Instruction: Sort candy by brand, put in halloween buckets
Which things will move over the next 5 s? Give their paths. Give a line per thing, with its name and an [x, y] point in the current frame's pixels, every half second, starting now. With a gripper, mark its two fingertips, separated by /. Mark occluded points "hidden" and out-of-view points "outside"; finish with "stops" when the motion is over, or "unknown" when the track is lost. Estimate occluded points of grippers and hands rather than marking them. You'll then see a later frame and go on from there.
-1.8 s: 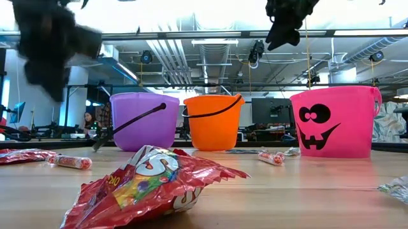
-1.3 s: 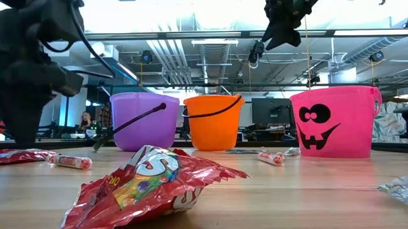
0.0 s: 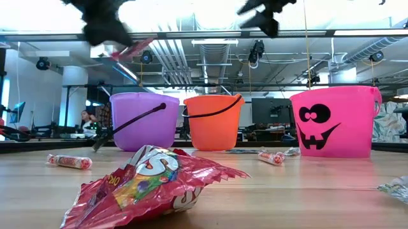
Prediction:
red Skittles packet: [129, 51] [191, 31] [209, 22] [241, 32] [331, 60] hidden hidden hidden hidden hidden hidden
robot's left gripper: [139, 47]/[139, 47] [193, 26]/[193, 26] [208, 15]/[208, 15] [198, 22]/[202, 18] [190, 33]/[195, 30] [213, 26]/[213, 19] [242, 69]/[243, 63] [217, 86]/[222, 85] [244, 120]/[249, 120] [240, 133]/[245, 134] [234, 143]/[242, 146]
robot's right gripper: [238, 15]/[240, 27] [208, 10]/[211, 23] [209, 16]/[210, 21] [229, 26]/[230, 26] [326, 59]/[328, 61] [288, 54]/[293, 60] [278, 57]/[284, 62] [279, 59]/[284, 63] [280, 62]/[285, 66] stops

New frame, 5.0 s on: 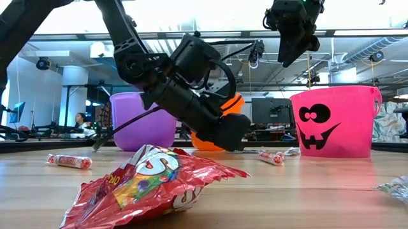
flat silver-wrapped candy: [244, 151] [245, 151] [244, 149] [233, 115] [217, 73] [215, 84] hidden hidden hidden hidden hidden
Smarties candy roll: [270, 158] [270, 158] [270, 158] [270, 158] [270, 158] [270, 158] [270, 158] [270, 158] [270, 158] [269, 158] [253, 139]
robot's left gripper: [234, 143]/[242, 146] [230, 149]/[237, 152] [233, 157]/[234, 157] [231, 103]/[232, 103] [203, 64]/[203, 64] [208, 85]/[211, 84] [192, 58]/[195, 56] [178, 49]/[181, 48] [172, 29]/[174, 26] [166, 15]/[167, 12] [165, 2]/outside
robot's right gripper: [280, 62]/[284, 66] [280, 62]/[285, 67] [280, 62]/[285, 67] [280, 62]/[284, 67] [269, 61]/[273, 65] [268, 64]/[273, 68] [262, 54]/[266, 61] [249, 29]/[255, 41] [260, 84]/[273, 92] [267, 157]/[284, 158] [262, 146]/[264, 146]

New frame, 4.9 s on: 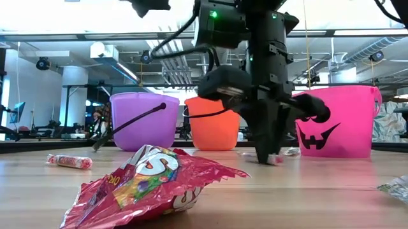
Smarties candy roll: [262, 158] [215, 68] [168, 32] [166, 25] [166, 25] [167, 28] [164, 51] [135, 95] [133, 90] hidden hidden
robot's left gripper: [169, 7]/[168, 3] [154, 19]/[148, 11] [162, 17]/[155, 5] [166, 23]/[157, 8] [175, 27]/[170, 17] [175, 20]/[174, 18] [169, 49]/[169, 47] [141, 95]/[142, 94] [139, 85]/[143, 83] [124, 68]/[130, 61] [14, 50]/[11, 34]
robot's right gripper: [267, 158]/[270, 159] [209, 64]/[211, 66] [168, 33]/[169, 35] [168, 26]/[169, 28] [168, 28]/[169, 29] [167, 27]/[171, 33] [179, 36]/[187, 48] [214, 45]/[221, 54] [230, 44]/[235, 52] [238, 49]/[242, 57] [242, 44]/[243, 53]

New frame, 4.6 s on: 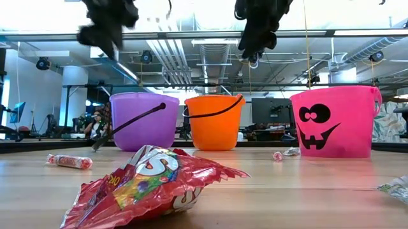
red Skittles packet: hidden hidden hidden hidden hidden hidden hidden hidden hidden [125, 59] [186, 39]
robot's left gripper: [113, 57]/[119, 48] outside outside outside outside outside outside outside outside [142, 62]/[142, 61] [189, 38]/[189, 38]
robot's right gripper: [241, 49]/[244, 57] [240, 44]/[242, 53] [236, 41]/[239, 51] [233, 39]/[237, 50] [233, 39]/[237, 50] [233, 40]/[237, 51] [233, 40]/[237, 51] [233, 41]/[237, 51] [233, 41]/[237, 52] [219, 22]/[224, 37] [208, 11]/[213, 26]

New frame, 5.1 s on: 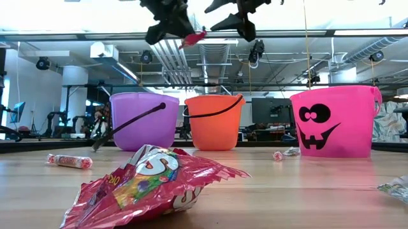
Smarties candy roll: [277, 156] [277, 156] [277, 156] [277, 156] [277, 156] [277, 156] [277, 156] [277, 156] [277, 156] [277, 155] [259, 115]
red Skittles packet: [193, 39] [201, 37] [209, 36] [222, 38] [274, 46] [326, 57] hidden hidden hidden hidden hidden
robot's left gripper: [195, 39]/[195, 39] [209, 35]/[209, 35] [211, 30]/[212, 30] [206, 36]/[212, 28] [197, 30]/[203, 20] [170, 45]/[171, 38] [166, 33]/[166, 25] [165, 21]/[167, 9] [170, 2]/outside outside outside
robot's right gripper: [207, 14]/[212, 29] [211, 36]/[217, 47] [211, 38]/[212, 41] [222, 43]/[222, 44] [275, 41]/[275, 41] [331, 56]/[333, 58] [302, 50]/[305, 57] [284, 65]/[273, 70] [286, 137]/[273, 139] [279, 169]/[275, 168] [228, 84]/[227, 85]

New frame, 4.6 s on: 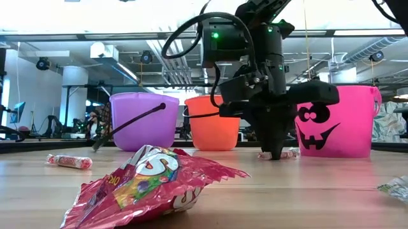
Smarties candy roll: [277, 155] [255, 105] [233, 54] [211, 3] [211, 3] [172, 63] [145, 75] [140, 93] hidden hidden hidden
robot's left gripper: outside outside outside [223, 1]/outside [223, 5]/[224, 2] [177, 65]/[179, 64] [149, 78]/[150, 78] [140, 93]/[142, 92] [123, 69]/[122, 60] [99, 41]/[90, 29] [55, 76]/[33, 65]
robot's right gripper: [274, 165]/[272, 164] [217, 54]/[217, 55] outside outside outside/[215, 3] [231, 19]/[233, 30] [231, 42]/[235, 51] [239, 65]/[245, 73] [239, 71]/[245, 78] [241, 58]/[245, 66] [256, 43]/[259, 54]

